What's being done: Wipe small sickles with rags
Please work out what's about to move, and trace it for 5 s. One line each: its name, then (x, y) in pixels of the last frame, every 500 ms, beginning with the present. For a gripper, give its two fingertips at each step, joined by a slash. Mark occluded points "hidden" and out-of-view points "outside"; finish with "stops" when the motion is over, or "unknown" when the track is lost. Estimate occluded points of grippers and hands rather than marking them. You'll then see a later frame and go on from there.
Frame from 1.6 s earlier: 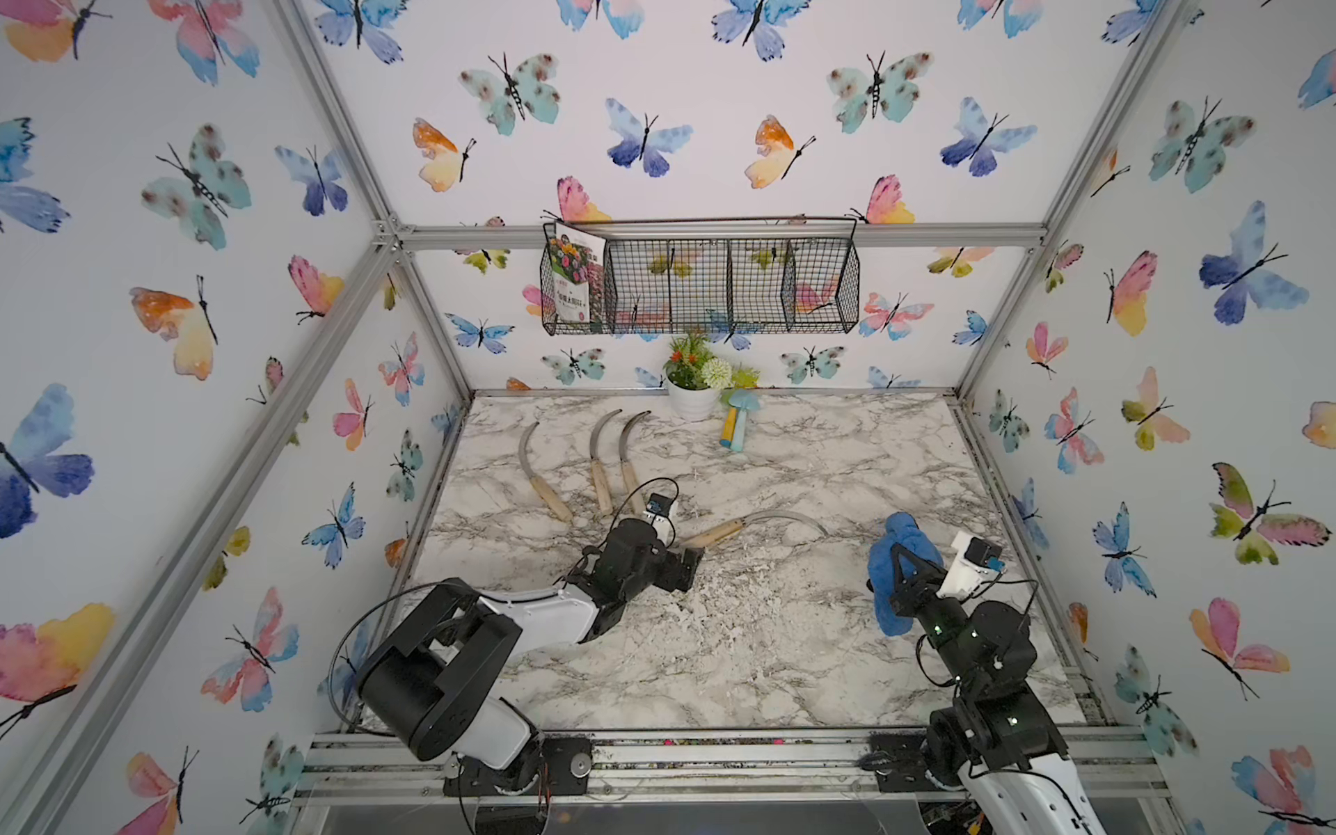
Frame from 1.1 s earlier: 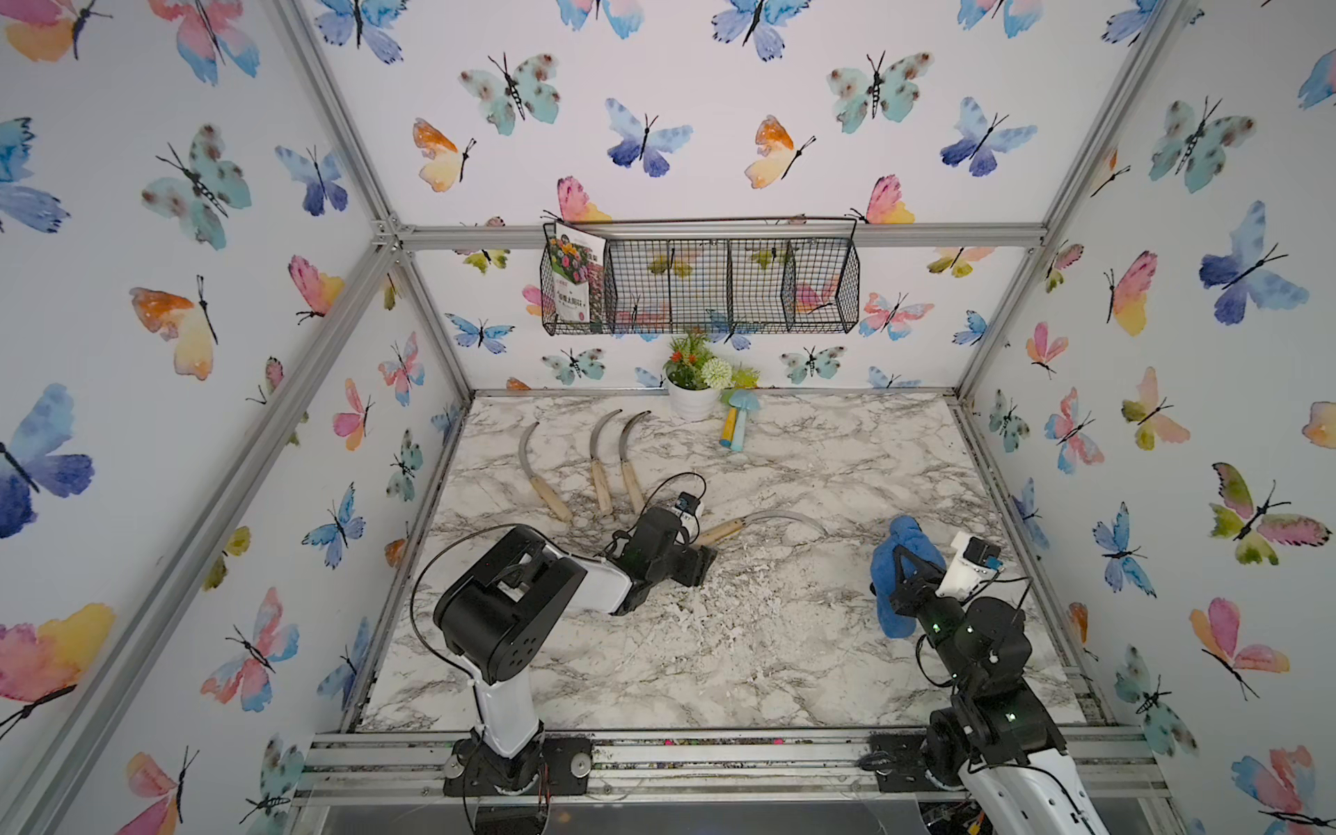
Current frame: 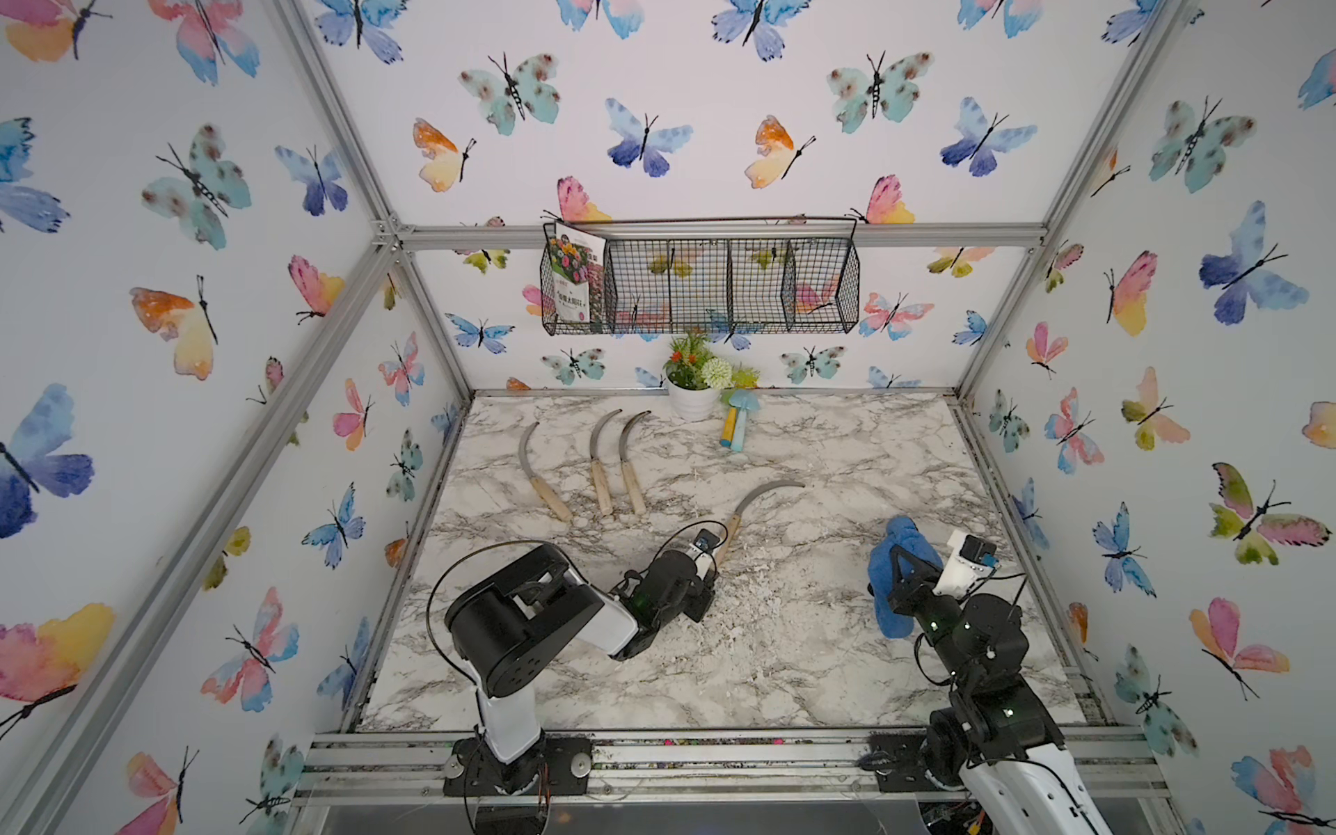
small sickle with wooden handle: (747, 514) (749, 515) (750, 517) (755, 520) (768, 528) (780, 536) (785, 545) (781, 554) (777, 562) stops
blue rag: (900, 574) (900, 574) (900, 574) (894, 573) (873, 568) (852, 564) (828, 562) (800, 564) (772, 565) (780, 568) (783, 573)
robot's left gripper: (704, 567)/(714, 574) (700, 566)/(713, 576) (706, 553)/(725, 567) (700, 558)/(723, 575) (709, 564)/(714, 567) (727, 555)/(733, 561) (736, 567)/(741, 576) stops
robot's right gripper: (895, 547)/(898, 548) (896, 547)/(899, 548) (895, 547)/(898, 548) (895, 547)/(898, 548) (893, 548)/(896, 549) (873, 541)/(876, 541) (781, 526)/(785, 526) (770, 532)/(773, 532) (749, 543)/(752, 542) (736, 552)/(739, 551) (776, 545)/(779, 544)

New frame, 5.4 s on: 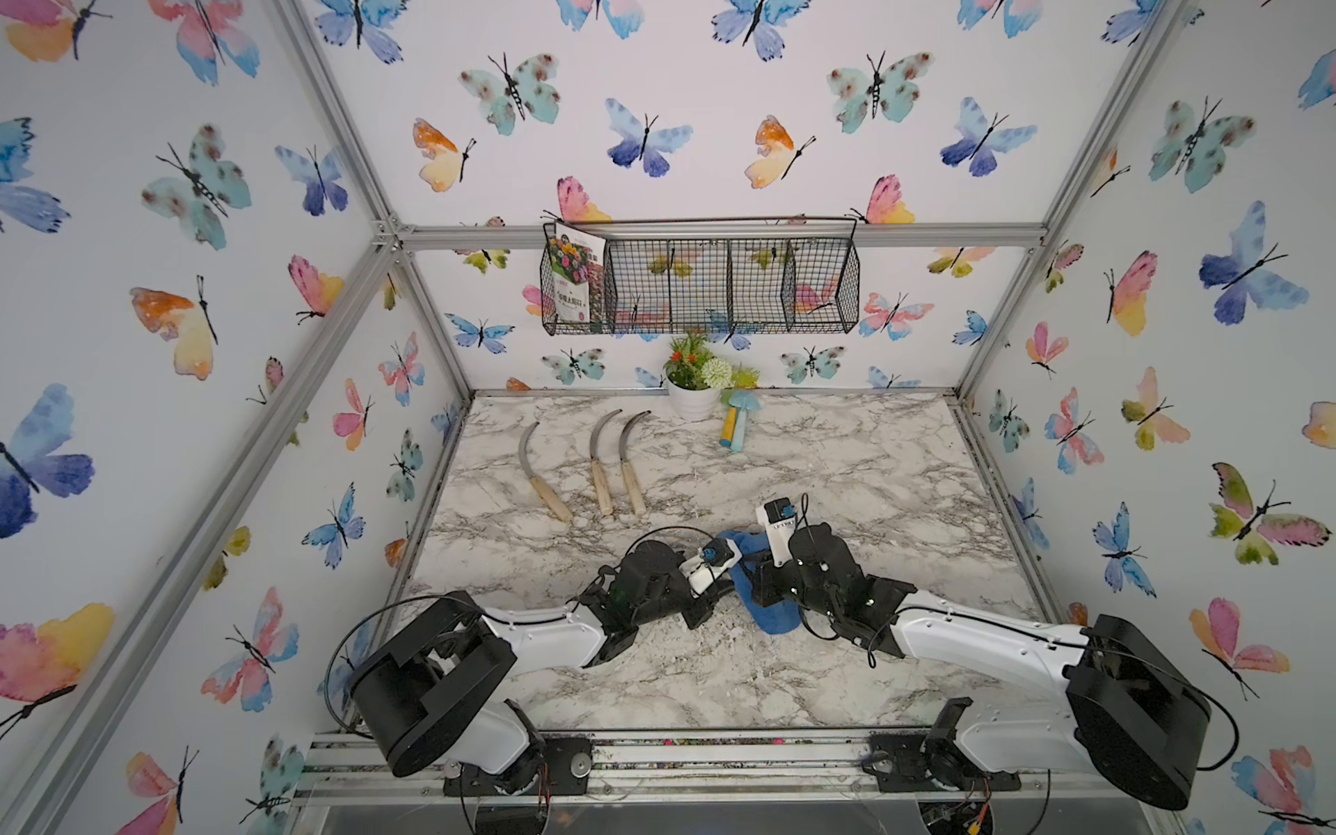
small sickle with wooden handle: (774, 566) (773, 567) (772, 568) (772, 568) (770, 570) (770, 570) (769, 570) (763, 554) (757, 532) (738, 510) (750, 527)
blue rag: (762, 580) (772, 578) (775, 578) (765, 582) (773, 576) (757, 583) (754, 586) (785, 572) (827, 551) (887, 563) (871, 569)
robot's left gripper: (732, 571)/(737, 581) (731, 573)/(736, 582) (730, 573)/(736, 583) (729, 573)/(735, 583) (729, 573)/(734, 582) (728, 573)/(733, 582) (728, 572)/(733, 582) (727, 572)/(733, 581) (716, 556)/(722, 565) (692, 544)/(700, 551) (708, 558)/(715, 566)
robot's right gripper: (737, 561)/(740, 560) (768, 553)/(771, 553) (741, 561)/(744, 560) (759, 556)/(762, 556) (748, 559)/(751, 558) (758, 555)/(761, 554) (734, 563)/(737, 562) (771, 553)/(774, 553) (815, 534)/(819, 534) (896, 527)/(899, 529) (863, 529)/(867, 530)

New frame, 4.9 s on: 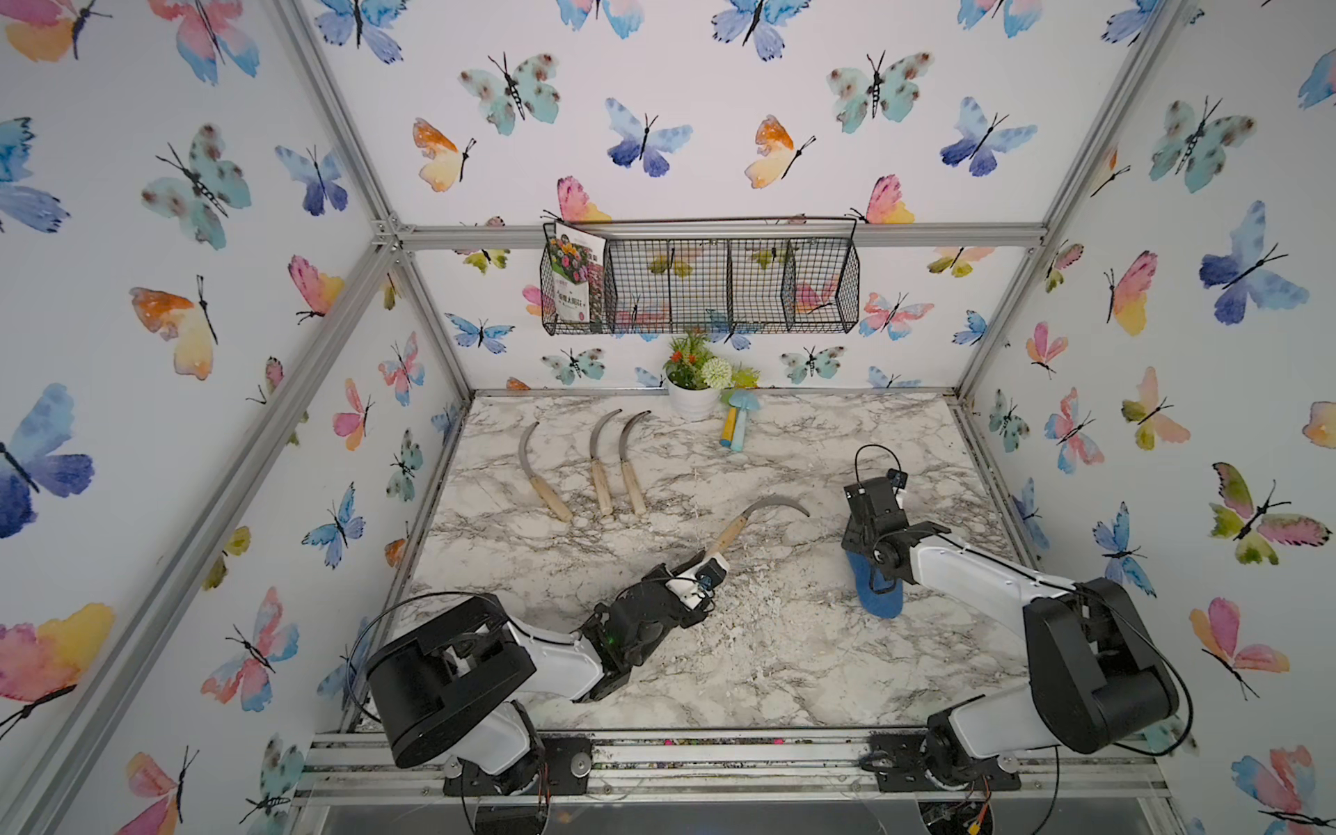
small sickle with wooden handle: (747, 522) (758, 543) stops
blue rag: (875, 572) (860, 562) (857, 554) (845, 543) (830, 536) (820, 532) (804, 531) (796, 528) (799, 525) (791, 525) (813, 528)
robot's left gripper: (703, 554)/(710, 562) (719, 568)/(725, 577) stops
robot's right gripper: (872, 531)/(876, 533) (845, 527)/(849, 528) (832, 519)/(835, 519) (784, 508)/(787, 508) (769, 513)/(773, 512) (824, 511)/(828, 512) (756, 512)/(760, 512) (815, 509)/(818, 510) (772, 510)/(775, 510) (803, 508)/(807, 509) (828, 519)/(831, 520)

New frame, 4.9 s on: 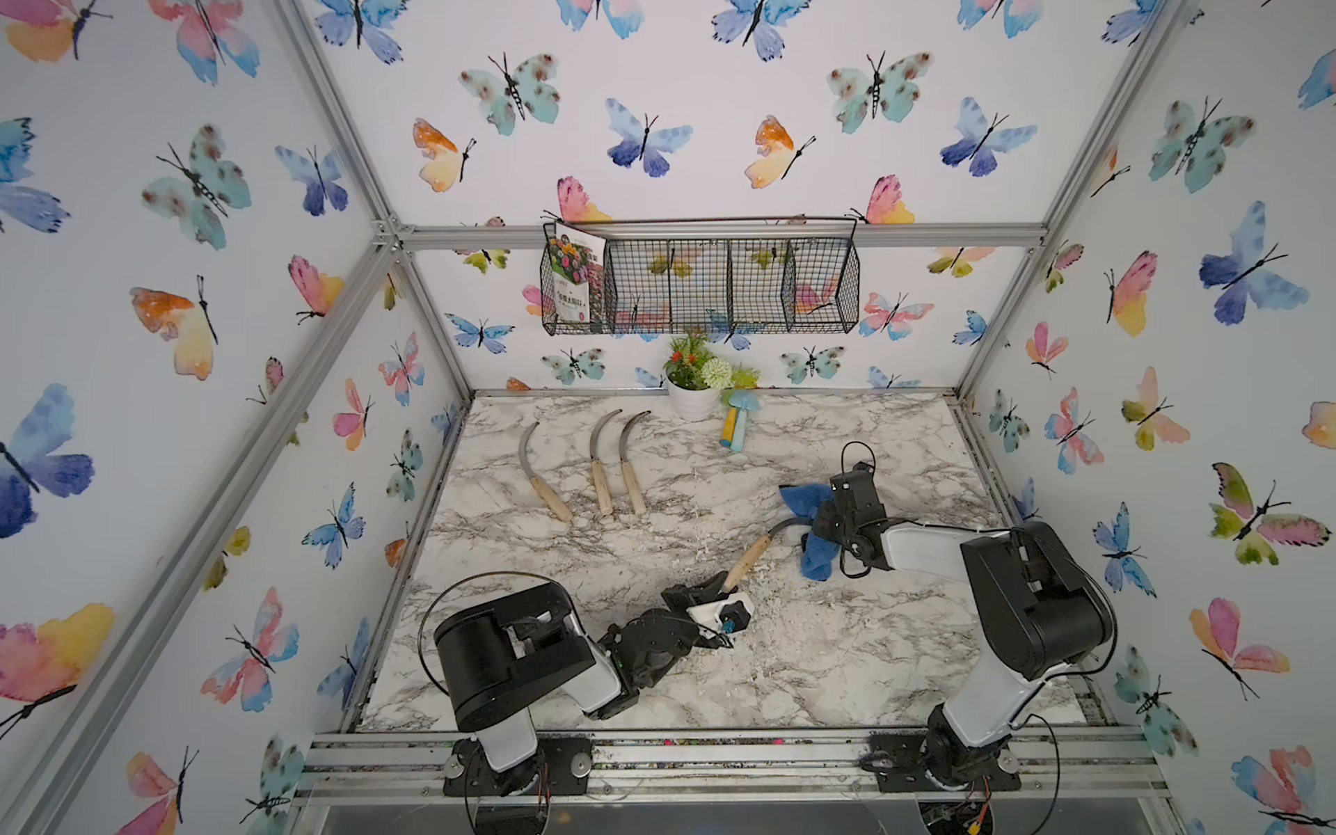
small sickle with wooden handle: (762, 547) (756, 543) (755, 543) (753, 538) (717, 502) (702, 486) (722, 503) (748, 503) (776, 503) (778, 497) (760, 480)
blue rag: (816, 528) (791, 530) (777, 533) (795, 538) (843, 555) (854, 571) (797, 589) (790, 574) (781, 558) (777, 546) (767, 528)
robot's left gripper: (725, 574)/(730, 583) (723, 574)/(729, 583) (722, 574)/(728, 584) (718, 568)/(725, 578) (689, 542)/(697, 550) (643, 506)/(653, 507) (666, 527)/(673, 528) (700, 542)/(706, 545) (726, 543)/(732, 548) (739, 539)/(746, 543) (746, 556)/(753, 560)
robot's right gripper: (830, 519)/(833, 520) (775, 509)/(778, 509) (790, 510)/(793, 511) (800, 521)/(803, 522) (841, 525)/(844, 526) (873, 536)/(876, 537) (785, 565)/(789, 565) (749, 542)/(752, 542) (752, 526)/(755, 527) (762, 515)/(765, 515) (750, 502)/(753, 502)

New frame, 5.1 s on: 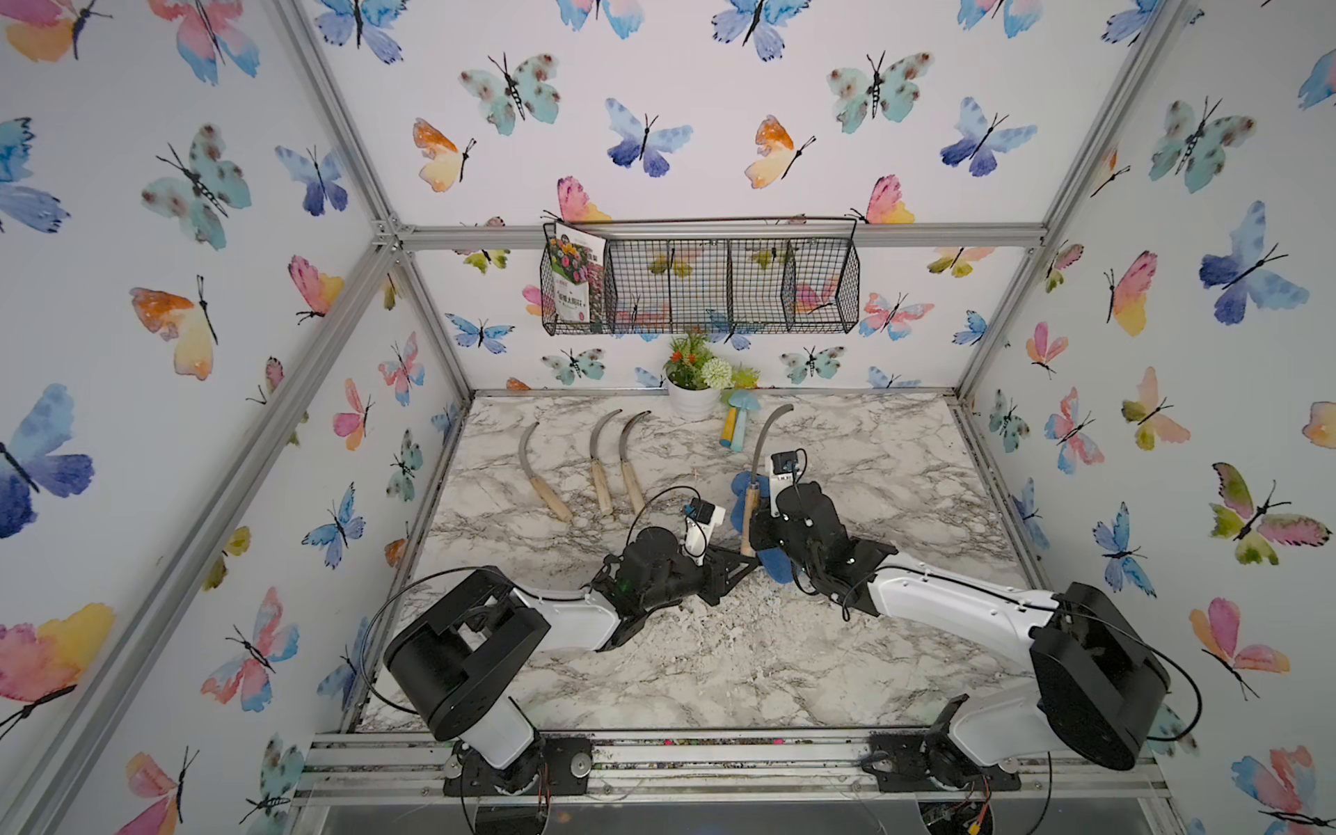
small sickle with wooden handle: (758, 478) (728, 476) (701, 476) (699, 476) (698, 476) (699, 474) (698, 472) (704, 474) (710, 474) (717, 477) (748, 480)
blue rag: (766, 526) (766, 534) (743, 575) (724, 589) (710, 594) (709, 591) (708, 589) (715, 591) (719, 595) (732, 594) (764, 576)
robot's left gripper: (747, 558)/(754, 562) (718, 551)/(724, 555) (697, 548)/(702, 552) (695, 546)/(701, 550) (695, 547)/(701, 551) (699, 542)/(704, 547) (700, 542)/(705, 548) (701, 542)/(706, 547) (704, 543)/(709, 548) (707, 548)/(712, 553) (726, 546)/(733, 551)
robot's right gripper: (752, 500)/(756, 499) (758, 510)/(761, 509) (724, 557)/(726, 556) (694, 580)/(696, 578) (687, 574)/(689, 573) (697, 570)/(699, 568) (698, 568)/(700, 567) (694, 569)/(696, 567) (696, 570)/(698, 568) (727, 560)/(729, 559) (749, 554)/(751, 554)

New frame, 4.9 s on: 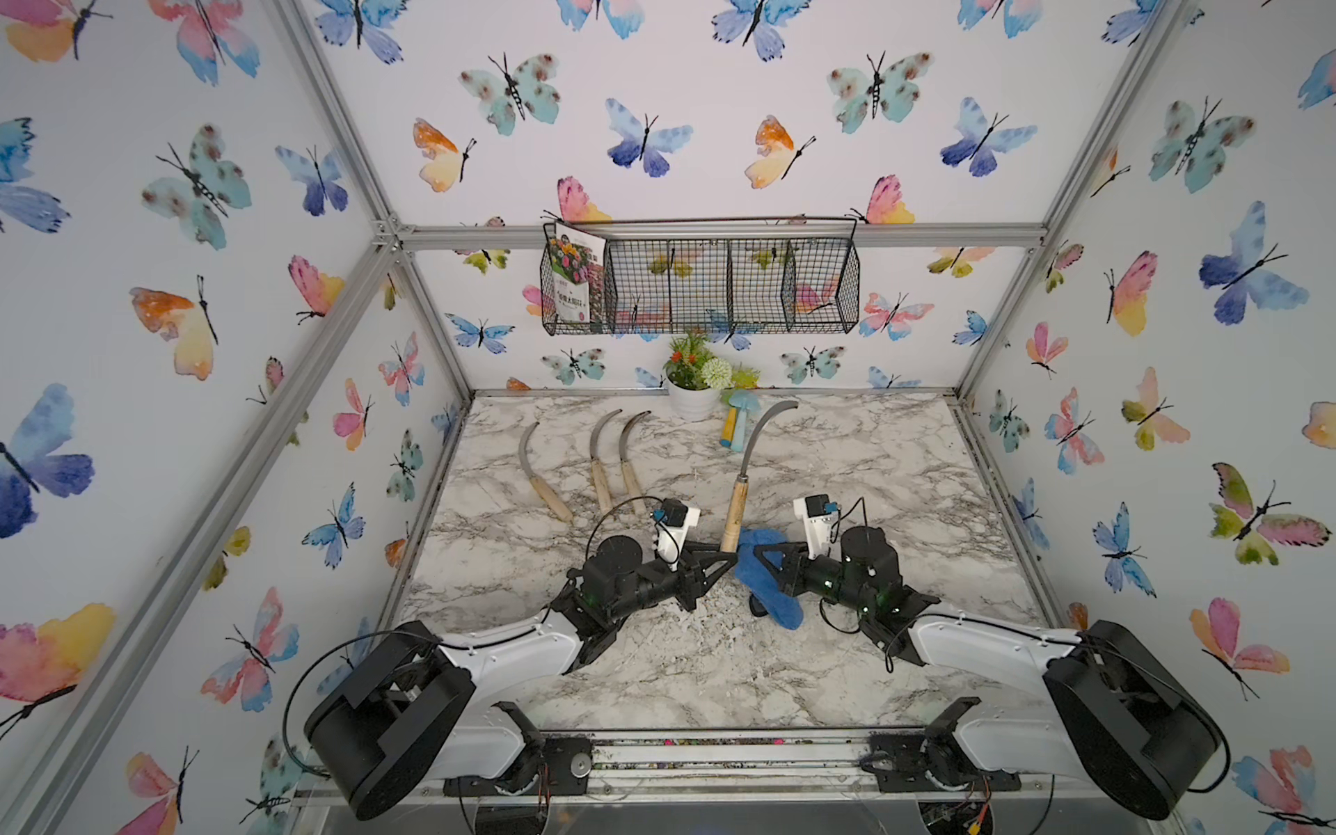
blue rag: (766, 576) (752, 576) (756, 539) (758, 520) (751, 561) (763, 529) (766, 531) (765, 532) (766, 515) (763, 521) (756, 564)
robot's right gripper: (755, 550)/(757, 549) (736, 553)/(738, 552) (743, 531)/(745, 530) (749, 485)/(750, 485) (736, 545)/(738, 545) (743, 522)/(744, 522) (749, 490)/(751, 489) (736, 556)/(737, 556) (745, 503)/(747, 503) (749, 490)/(751, 490) (735, 545)/(737, 545)

